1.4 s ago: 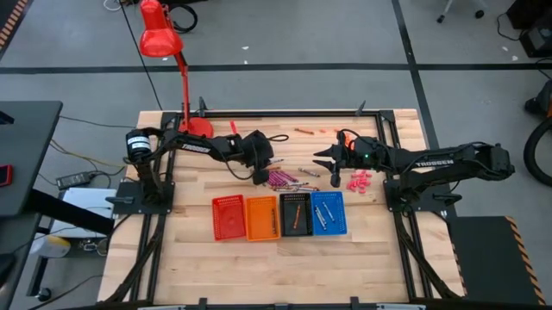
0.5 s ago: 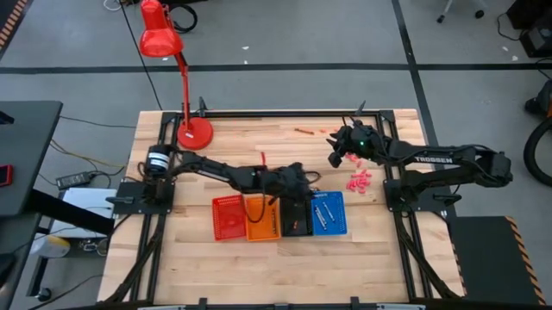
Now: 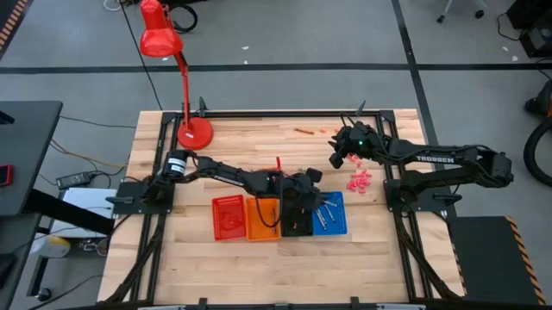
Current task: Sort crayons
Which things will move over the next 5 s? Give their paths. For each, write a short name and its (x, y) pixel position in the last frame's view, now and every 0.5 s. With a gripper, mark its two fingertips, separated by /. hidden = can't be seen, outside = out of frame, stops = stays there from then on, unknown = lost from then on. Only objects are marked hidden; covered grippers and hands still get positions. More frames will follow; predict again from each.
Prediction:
robot's left gripper: (326, 201)/(325, 203) (319, 184)/(316, 191) (291, 165)/(289, 172) (279, 162)/(278, 168) (271, 166)/(270, 172) (268, 164)/(267, 171) (263, 156)/(264, 163) (257, 161)/(258, 168) stops
robot's right gripper: (328, 142)/(332, 138) (330, 142)/(333, 138) (328, 141)/(331, 137) (328, 141)/(331, 136) (328, 141)/(331, 137) (323, 152)/(325, 147) (309, 156)/(311, 152) (305, 169)/(306, 165) (305, 175)/(306, 170) (310, 175)/(310, 171) (310, 174)/(310, 173)

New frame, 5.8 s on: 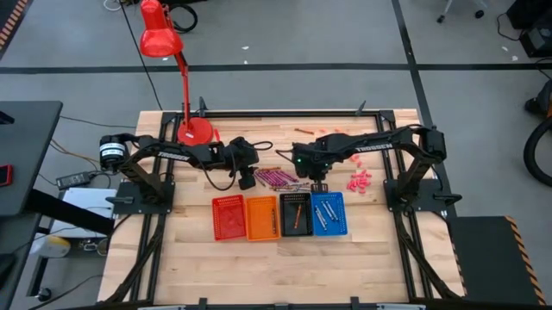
robot's right gripper: (312, 178)/(312, 176) (324, 190)/(324, 188) (335, 208)/(334, 207) (329, 212)/(327, 212) (328, 212)/(326, 211) (326, 211)/(322, 210) (322, 208)/(318, 206) (323, 192)/(320, 188) (320, 177)/(320, 172) (317, 176)/(317, 171) (315, 179)/(314, 174)

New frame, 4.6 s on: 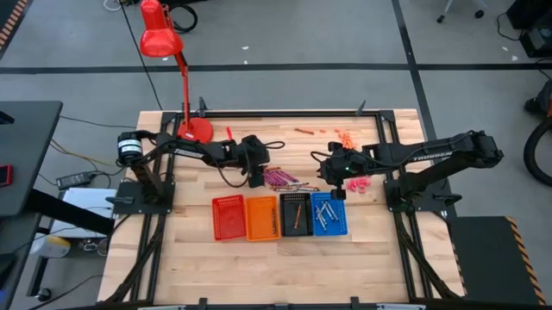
orange crayon: (271, 169) (271, 169) (271, 167) (271, 166) (271, 165) (271, 164) (271, 163) (275, 164) (287, 176) (293, 193) (298, 209)
robot's left gripper: (266, 159)/(268, 166) (267, 161)/(268, 168) (269, 166)/(269, 172) (267, 163)/(268, 169) (265, 161)/(266, 167) (265, 163)/(265, 165) (265, 164)/(265, 165) (270, 162)/(270, 164) (286, 176)/(286, 177) (293, 193)/(293, 194) (295, 207)/(294, 209)
robot's right gripper: (318, 177)/(317, 172) (314, 179)/(314, 174) (313, 179)/(313, 175) (313, 179)/(313, 175) (313, 180)/(313, 176) (313, 180)/(312, 176) (313, 180)/(312, 176) (313, 179)/(313, 174) (320, 168)/(321, 164) stops

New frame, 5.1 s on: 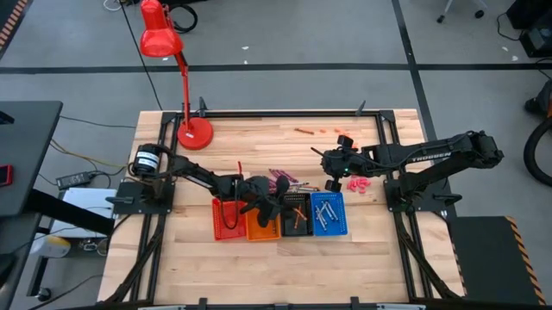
orange crayon: (299, 213) (298, 214) (294, 213) (287, 215) stops
robot's left gripper: (295, 207)/(294, 208) (296, 206)/(294, 210) (295, 193)/(293, 198) (281, 167)/(281, 173) (277, 152)/(278, 157) (282, 133)/(285, 139) (288, 129)/(289, 133) (299, 128)/(299, 130) (290, 142)/(291, 144) (283, 149)/(283, 152) (277, 156)/(278, 159)
robot's right gripper: (321, 164)/(322, 160) (321, 164)/(322, 160) (321, 164)/(322, 160) (320, 163)/(321, 159) (317, 164)/(318, 160) (316, 147)/(318, 143) (315, 144)/(317, 140) (315, 145)/(317, 141) (324, 141)/(326, 137) (311, 135)/(313, 132) (304, 134)/(306, 131)

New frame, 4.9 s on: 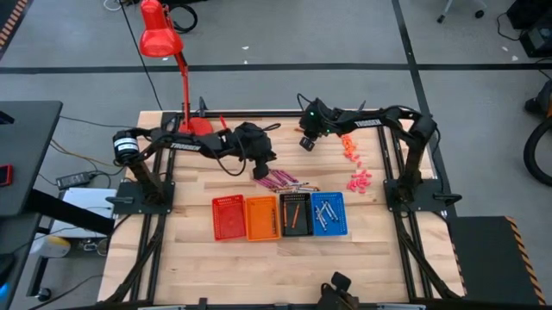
orange crayon: (304, 131) (304, 132) (304, 136) (302, 147) (298, 172) (296, 191) (295, 203) (295, 211) stops
robot's left gripper: (276, 156)/(277, 158) (278, 157)/(278, 160) (279, 162)/(279, 164) (279, 160)/(280, 163) (275, 151)/(276, 156) (272, 158)/(273, 163) (275, 165)/(275, 171) (275, 169)/(275, 174) (276, 168)/(276, 174) (253, 182)/(252, 188) (249, 169)/(249, 174)
robot's right gripper: (304, 133)/(305, 130) (307, 137)/(309, 134) (309, 141)/(309, 141) (305, 149)/(305, 148) (302, 174)/(302, 173) (304, 202)/(303, 201) (303, 205)/(301, 204) (301, 204)/(297, 201) (307, 185)/(304, 182) (305, 169)/(304, 165) (302, 145)/(303, 141)

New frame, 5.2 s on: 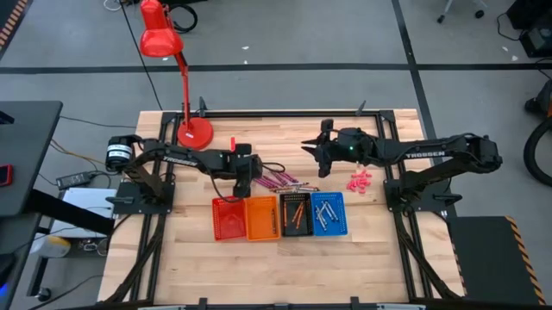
red basket: (229, 217) (229, 217) (229, 217) (229, 218) (227, 221) (226, 225) (226, 228) (225, 231) stops
orange basket: (262, 218) (262, 218) (262, 218) (262, 218) (263, 221) (265, 225) (265, 225) (265, 225) (265, 227) (265, 230) (266, 232)
brown crayon: (273, 221) (273, 221) (273, 221) (273, 221) (275, 224) (276, 226) (276, 226) (276, 226) (276, 227) (277, 230) (277, 232)
robot's left gripper: (252, 167)/(252, 172) (253, 151)/(254, 157) (249, 154)/(250, 159) (249, 159)/(250, 164) (251, 165)/(252, 170) (251, 168)/(253, 174) (234, 154)/(236, 159) (231, 169)/(232, 174) (235, 168)/(236, 173) (246, 173)/(248, 178) (249, 177)/(250, 182)

